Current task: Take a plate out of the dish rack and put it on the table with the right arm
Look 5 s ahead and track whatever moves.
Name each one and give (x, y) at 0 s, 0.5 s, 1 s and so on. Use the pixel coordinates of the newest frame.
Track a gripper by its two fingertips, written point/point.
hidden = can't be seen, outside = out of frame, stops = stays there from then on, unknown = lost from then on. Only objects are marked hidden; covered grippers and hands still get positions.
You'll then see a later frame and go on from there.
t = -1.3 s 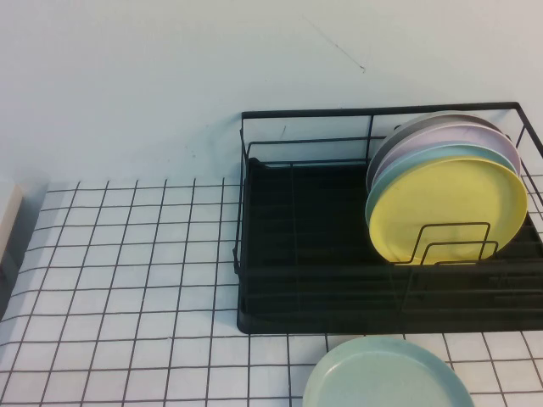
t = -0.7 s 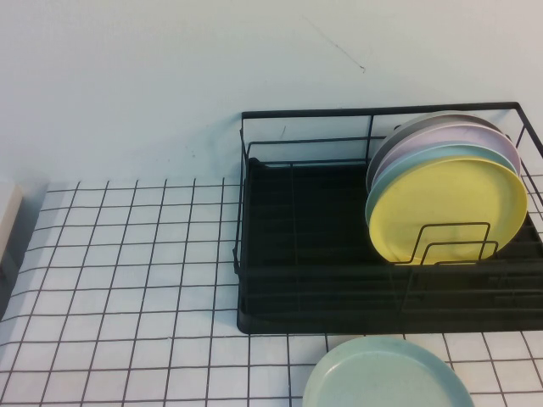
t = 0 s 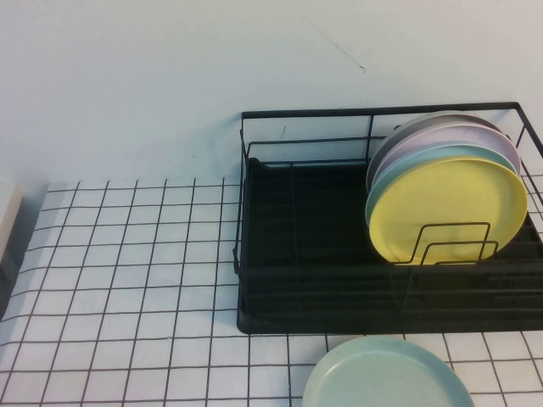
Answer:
yellow plate: (448, 212) (448, 212) (448, 212) (448, 212) (448, 212) (448, 212) (448, 212) (446, 211) (452, 190) (480, 163) (481, 229)
black robot gripper: outside outside outside outside (527, 157)/(513, 198) (518, 153)/(504, 192) (503, 151)/(489, 186) (493, 157)/(482, 181) (506, 136)/(499, 147) (530, 102)/(524, 112) outside

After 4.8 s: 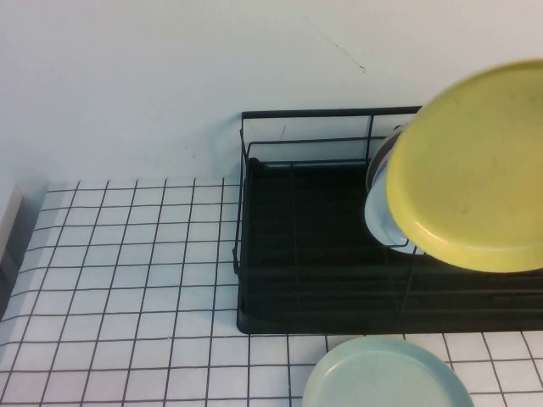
yellow plate: (499, 165) (453, 325) (428, 388) (408, 392) (395, 401) (389, 405) stops
black robot gripper: outside outside (506, 366)/(503, 375) (473, 368)/(470, 376) (470, 347)/(462, 366) (493, 293)/(486, 306) outside outside outside outside outside

